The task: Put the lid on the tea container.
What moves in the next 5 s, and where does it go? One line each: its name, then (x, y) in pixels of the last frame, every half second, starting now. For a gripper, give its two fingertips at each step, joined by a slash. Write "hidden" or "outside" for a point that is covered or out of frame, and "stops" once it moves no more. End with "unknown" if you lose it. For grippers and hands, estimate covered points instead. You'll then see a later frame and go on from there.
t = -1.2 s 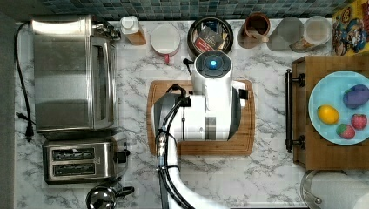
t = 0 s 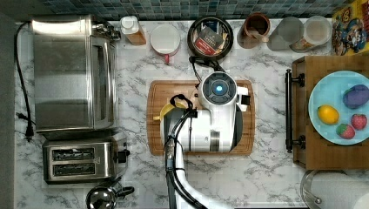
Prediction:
gripper: (217, 107)/(209, 98) (216, 103)/(208, 93) (217, 100)/(210, 90) (221, 91)/(212, 80) (226, 50)/(217, 37) (226, 32)/(217, 20) (223, 37)/(214, 26) (219, 40)/(211, 30) (222, 46)/(208, 29) (226, 50)/(209, 30) (224, 48)/(207, 28)

